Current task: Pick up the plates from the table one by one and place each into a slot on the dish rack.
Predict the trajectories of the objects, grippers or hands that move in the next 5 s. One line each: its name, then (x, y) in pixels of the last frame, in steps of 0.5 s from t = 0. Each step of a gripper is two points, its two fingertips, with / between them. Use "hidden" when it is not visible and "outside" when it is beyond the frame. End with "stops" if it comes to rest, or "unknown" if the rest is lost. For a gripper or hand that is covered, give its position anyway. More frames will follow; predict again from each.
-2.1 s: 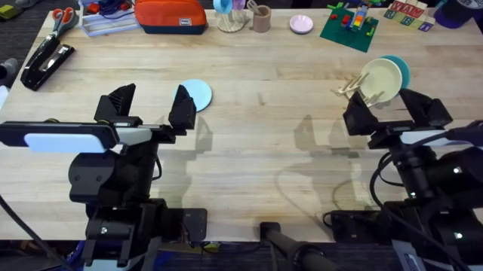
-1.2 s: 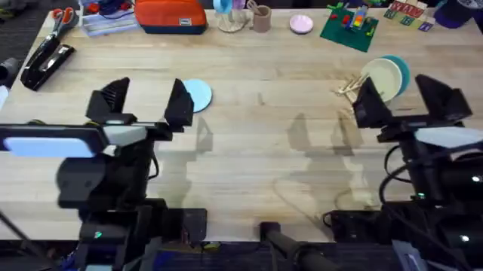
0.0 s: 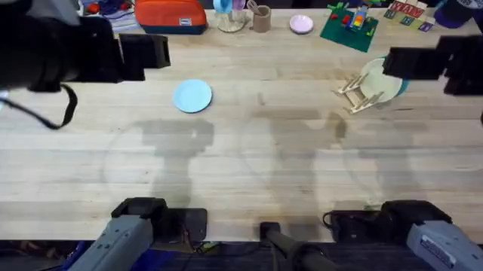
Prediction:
robot's left gripper: (94, 49)/(152, 50) (124, 67)/(171, 67) (148, 59)/(148, 59) (148, 47)/(148, 47) (154, 53)/(154, 53) (164, 65)/(164, 65) (170, 76)/(170, 76) (173, 81)/(173, 81) (179, 92)/(179, 92) stops
robot's right gripper: (392, 61)/(444, 63) (371, 54)/(417, 56) stops

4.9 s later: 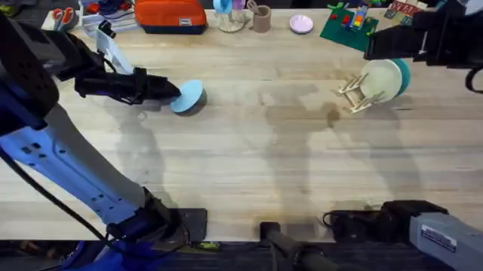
robot's right gripper: (371, 55)/(416, 57) (359, 52)/(397, 60) (308, 49)/(343, 63) (249, 54)/(283, 70) (210, 69)/(242, 89) (192, 78)/(221, 99) (182, 78)/(210, 100) (179, 87)/(204, 106) (185, 91)/(199, 102) (191, 98)/(191, 98) (193, 96)/(193, 96)

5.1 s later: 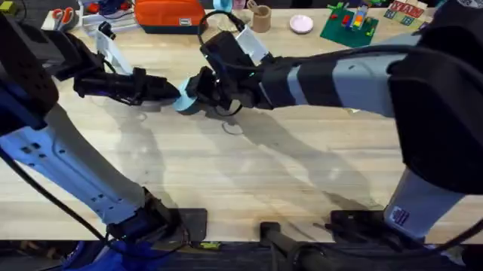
light blue plate: (187, 93) (204, 69) (220, 66) (280, 53) (329, 58) (372, 61) (395, 56) (417, 51) (438, 46) (460, 39) (456, 44)
robot's left gripper: (177, 92)/(177, 92) (166, 78)/(166, 78) (185, 64)/(185, 64) (198, 66)/(198, 66) (216, 74)/(216, 74) (198, 68)/(233, 82) stops
robot's right gripper: (194, 94)/(194, 94) (211, 71)/(211, 71) (228, 67)/(228, 67) (289, 56)/(289, 56) (346, 76)/(346, 76) (385, 63)/(385, 63) (414, 58)/(414, 58) (437, 52)/(437, 52) (449, 51)/(449, 51) (477, 41)/(477, 41) (470, 46)/(470, 46)

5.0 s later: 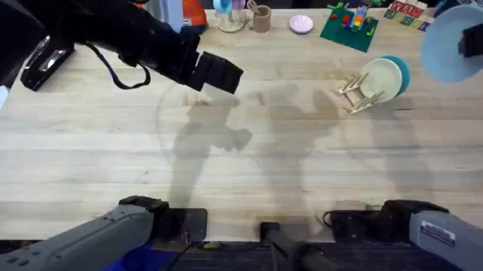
light blue plate: (456, 44) (431, 41) (425, 46) (427, 49) (414, 54) (408, 57) (403, 59) (395, 64) (390, 69) (389, 72) (386, 76)
robot's right gripper: (470, 46)/(470, 46) (442, 42)/(442, 42) (434, 45)/(434, 45) (439, 50)/(439, 50) (423, 54)/(423, 54) (418, 55)/(418, 55) (409, 57)/(409, 57) (404, 61)/(404, 61) (399, 66)/(399, 66) (396, 71)/(396, 71) (394, 71)/(394, 71)

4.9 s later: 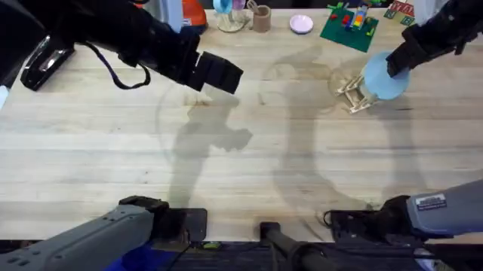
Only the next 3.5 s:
light blue plate: (386, 75) (382, 77) (378, 78) (374, 82) stops
robot's right gripper: (395, 73)/(395, 73) (391, 72)/(391, 72) (383, 76)/(383, 76) (381, 77)/(385, 76) (380, 78)/(387, 76) (399, 63)/(407, 60) (400, 62)/(452, 45) (394, 96)/(450, 71)

